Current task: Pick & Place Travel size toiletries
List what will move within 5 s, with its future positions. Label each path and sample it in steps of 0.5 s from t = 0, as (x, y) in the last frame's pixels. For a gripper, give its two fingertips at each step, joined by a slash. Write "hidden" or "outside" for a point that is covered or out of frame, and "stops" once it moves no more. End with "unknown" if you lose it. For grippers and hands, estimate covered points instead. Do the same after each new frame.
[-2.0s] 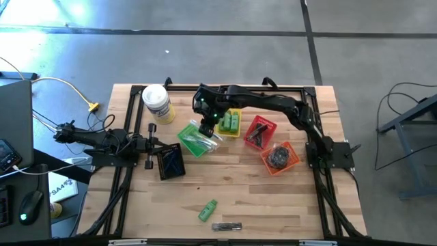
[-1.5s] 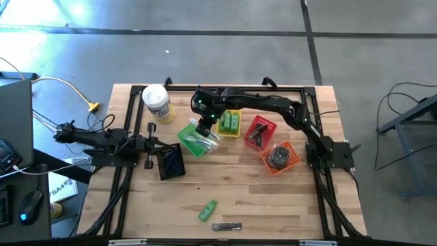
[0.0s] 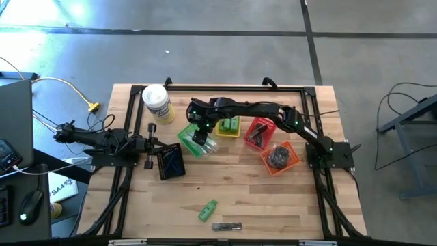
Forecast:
robot's right gripper: (196, 140)/(199, 135) (198, 130)/(198, 125) (218, 114)/(218, 114) (263, 108)/(263, 108) (282, 125)/(282, 124) (284, 128)/(284, 128) (277, 133)/(277, 133) (274, 137)/(274, 137) (273, 142)/(273, 141) stops

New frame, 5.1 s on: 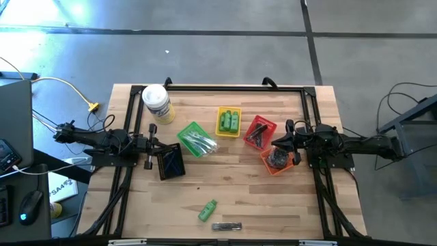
robot's right gripper: (272, 143)/(272, 143) (272, 142)/(272, 142) (267, 145)/(267, 145) (249, 175)/(249, 175) (239, 198)/(239, 198) (238, 224)/(238, 224) (238, 233)/(234, 223) (237, 234)/(233, 222) (238, 229)/(235, 217) (238, 229)/(235, 217) (237, 225)/(235, 213)

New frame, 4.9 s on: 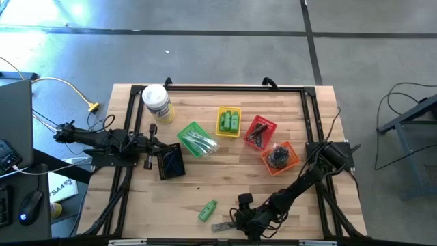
metal nail clipper: (225, 226) (224, 221) (224, 215) (226, 213) (227, 212) (227, 212) (227, 212) (225, 212) (227, 210) (227, 207) (226, 204)
robot's right gripper: (237, 226)/(235, 214) (236, 218)/(234, 206) (235, 206)/(235, 195) (239, 212)/(236, 200) (235, 214)/(231, 202) (234, 217)/(229, 206) (235, 215)/(230, 204) (232, 211)/(231, 209) (230, 210)/(230, 210) (231, 208)/(231, 208) (230, 206)/(230, 206)

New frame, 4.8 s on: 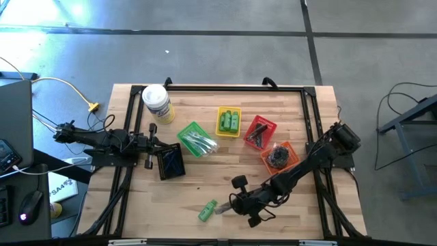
metal nail clipper: (227, 206) (225, 202) (223, 194) (228, 180) (235, 163) (246, 150) (261, 143) (276, 137) (281, 135) (279, 137) (279, 137)
robot's right gripper: (232, 207)/(232, 207) (228, 204)/(228, 204) (227, 195)/(227, 195) (233, 183)/(233, 183) (241, 165)/(241, 165) (252, 151)/(252, 151) (268, 143)/(268, 143) (281, 138)/(281, 138) (285, 138)/(285, 138) (282, 140)/(282, 140) (281, 140)/(281, 140)

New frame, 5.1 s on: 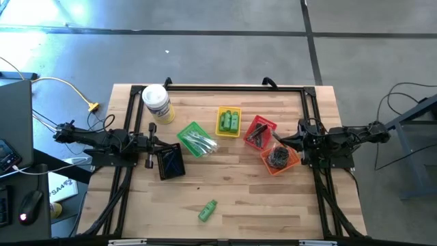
metal nail clipper: (279, 137) (279, 137) (273, 134) (268, 130) (261, 126) (254, 117) (257, 106) (257, 105) (257, 106) (256, 107) (255, 119)
robot's right gripper: (281, 140)/(281, 140) (281, 141)/(281, 140) (280, 139)/(280, 139) (272, 134)/(272, 134) (263, 128)/(263, 128) (257, 120)/(257, 120) (260, 109)/(260, 109) (262, 103)/(262, 103) (260, 99)/(260, 99) (260, 108)/(260, 108) (259, 118)/(259, 118)

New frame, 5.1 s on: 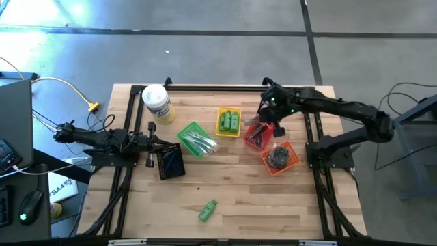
metal nail clipper: (255, 120) (256, 131) stops
robot's right gripper: (259, 120)/(259, 120) (261, 128)/(261, 128) (263, 129)/(263, 129) (261, 133)/(261, 133) (257, 132)/(257, 132) (256, 134)/(256, 134) (257, 136)/(255, 132) (251, 132)/(249, 127) (265, 111)/(265, 111) (291, 111)/(291, 111) (284, 107)/(284, 107)

